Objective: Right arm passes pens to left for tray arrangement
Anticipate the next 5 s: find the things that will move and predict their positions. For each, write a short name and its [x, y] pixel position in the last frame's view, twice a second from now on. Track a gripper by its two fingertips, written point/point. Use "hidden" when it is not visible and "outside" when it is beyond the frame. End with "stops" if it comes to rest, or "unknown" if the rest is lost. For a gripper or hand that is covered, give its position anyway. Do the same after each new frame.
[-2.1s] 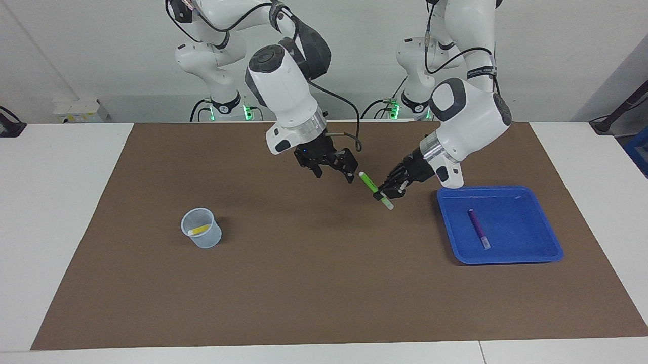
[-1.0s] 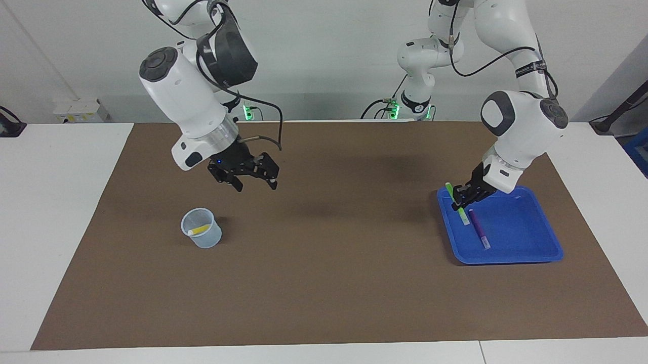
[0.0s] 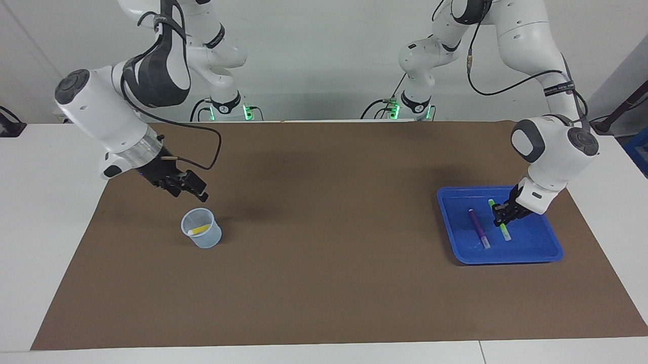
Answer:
robot's left gripper: [498, 225]/[503, 225] [493, 227]/[498, 226] [492, 230]/[496, 229] [491, 231]/[496, 231] [489, 231]/[498, 230] [490, 232]/[501, 231] [494, 236]/[522, 234] [508, 222]/[539, 221] [503, 192]/[535, 192] [477, 192]/[504, 186] [462, 187]/[482, 177]
robot's right gripper: [179, 195]/[204, 200] [165, 203]/[189, 209] [174, 211]/[199, 216] [171, 222]/[199, 226] [175, 228]/[200, 230] [181, 229]/[196, 231] [183, 232]/[198, 234] [185, 234]/[198, 235] [189, 234]/[195, 235] [185, 235]/[191, 236] [172, 235]/[178, 235]

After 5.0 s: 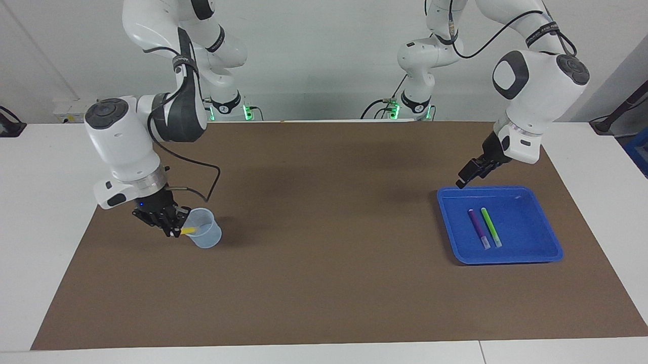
yellow pen: [191, 230] [184, 216] [214, 189] [269, 165] [317, 149] [345, 144] [348, 144] [349, 145] [351, 145] [351, 146] [361, 148]
robot's left gripper: [461, 187]/[481, 177] [451, 181]/[465, 168] [443, 178]/[450, 162] [433, 176]/[429, 154] [418, 173]/[411, 147] [380, 165]/[371, 138] [372, 163]/[363, 137] [360, 160]/[352, 136] [355, 159]/[349, 140] [351, 154]/[349, 147] [356, 154]/[356, 149]
robot's right gripper: [172, 234]/[178, 235] [164, 220]/[171, 220] [197, 190]/[204, 191] [250, 164]/[254, 167] [293, 148]/[296, 151] [323, 140]/[325, 144] [323, 140]/[324, 145] [324, 141]/[325, 145] [326, 144]/[327, 148] stops

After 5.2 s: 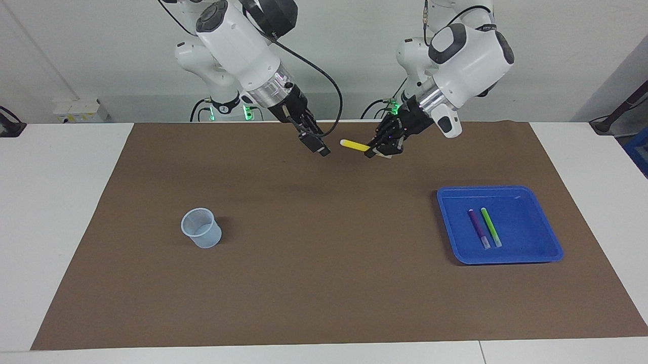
yellow pen: [366, 149] [395, 154] [425, 160] [450, 168] [474, 176] [501, 186] [528, 203] [524, 216] [513, 226] stops
robot's left gripper: [367, 156]/[367, 151] [396, 161]/[397, 158] [421, 166]/[424, 164] [449, 172]/[452, 171] [469, 180]/[473, 180] [494, 187]/[499, 187] [530, 208]/[535, 208] [529, 221]/[535, 221] [509, 231]/[514, 231] [510, 231]/[516, 231] [507, 234]/[522, 233]
robot's right gripper: [322, 138]/[327, 153] [302, 134]/[311, 156] [249, 137]/[267, 154] [182, 151]/[210, 159] [149, 139]/[183, 144] [137, 136]/[172, 138] [138, 135]/[174, 136] [139, 135]/[175, 136] [135, 134]/[171, 135] [129, 107]/[167, 108] [131, 113]/[168, 114]

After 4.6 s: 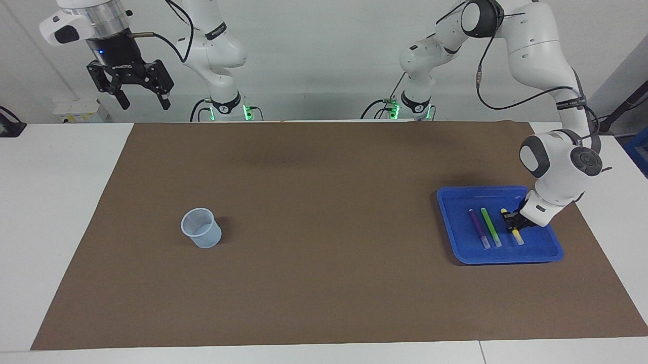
robot's left gripper: [510, 231]/[516, 231] [507, 234]/[522, 233] [511, 235]/[539, 233] [543, 218]/[577, 215] [523, 193]/[554, 193] [504, 177]/[536, 178] [497, 160]/[528, 161] [502, 150]/[533, 151] [496, 132]/[527, 133] [498, 131]/[529, 131] [510, 128]/[540, 128]
robot's right gripper: [129, 107]/[166, 108] [133, 116]/[170, 117] [142, 129]/[177, 130] [142, 128]/[177, 129] [144, 130]/[179, 130] [150, 138]/[183, 139] stops

